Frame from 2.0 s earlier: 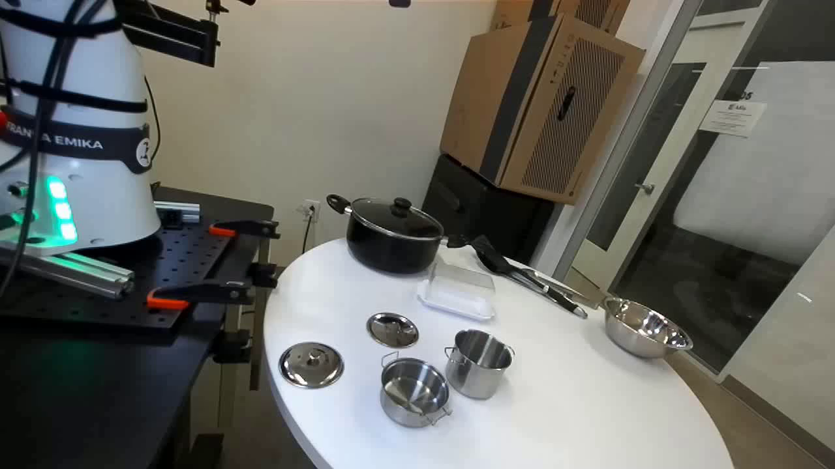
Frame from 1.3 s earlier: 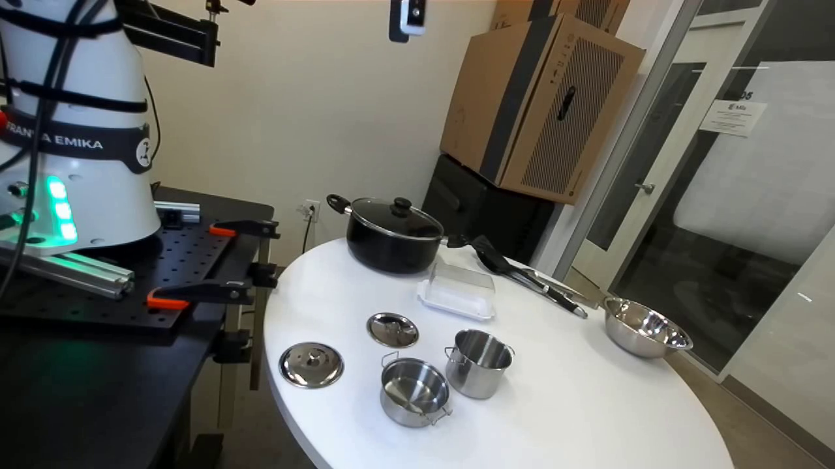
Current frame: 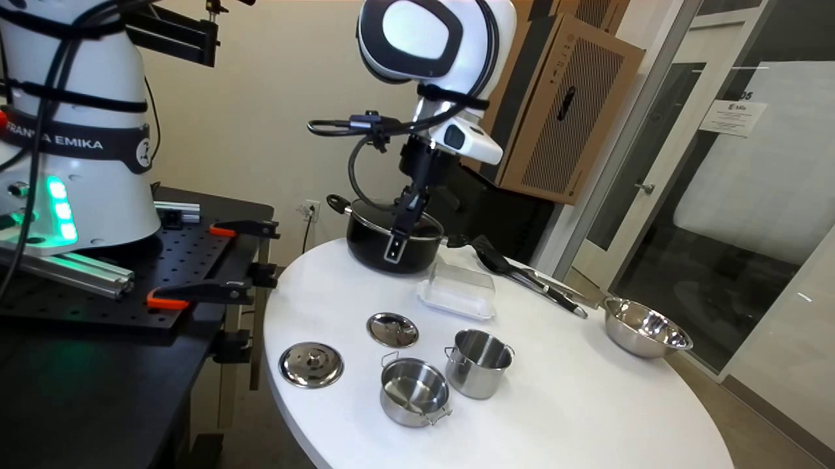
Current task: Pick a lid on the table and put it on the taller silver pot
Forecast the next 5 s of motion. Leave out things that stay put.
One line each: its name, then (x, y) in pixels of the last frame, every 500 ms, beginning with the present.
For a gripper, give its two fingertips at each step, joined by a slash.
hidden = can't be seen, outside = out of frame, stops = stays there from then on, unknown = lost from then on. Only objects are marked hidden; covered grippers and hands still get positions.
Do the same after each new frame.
small silver lid: (391, 330) (391, 330) (391, 330) (391, 330) (391, 330) (391, 330) (391, 330) (391, 330) (398, 323) (406, 316) (418, 305)
gripper: (393, 261)/(401, 242) (400, 280)/(404, 262) (398, 283)/(403, 264) (381, 295)/(386, 276) (388, 305)/(393, 285) (388, 322)/(395, 301) (391, 330)/(397, 308) (394, 334)/(400, 316) (399, 331)/(401, 325) (403, 327)/(403, 327) (424, 304)/(425, 304)

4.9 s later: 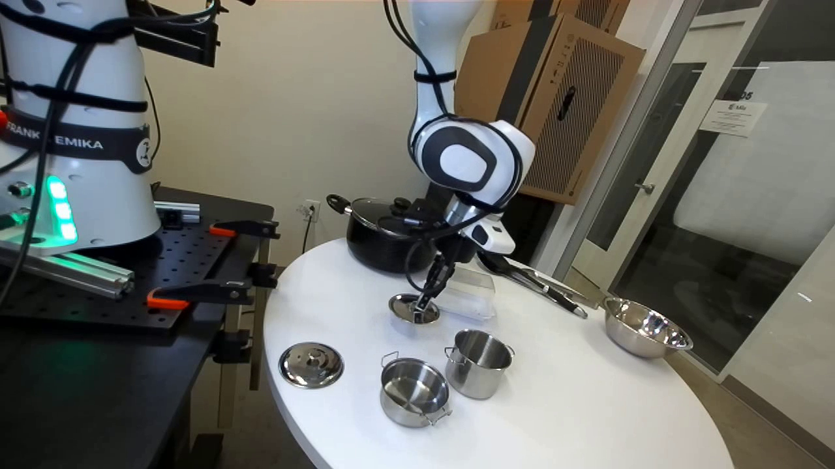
small silver lid: (414, 309) (444, 287) (455, 307) (475, 323) (484, 337) (488, 345) (488, 347) (488, 347) (485, 347) (481, 348) (475, 347)
gripper: (419, 310)/(419, 309) (450, 286)/(450, 286) (462, 309)/(463, 309) (483, 324)/(483, 323) (491, 339)/(491, 338) (495, 346)/(496, 346) (495, 347)/(496, 346) (495, 347)/(495, 347) (493, 350)/(493, 349) (487, 351)/(490, 348) (481, 347)/(482, 346)

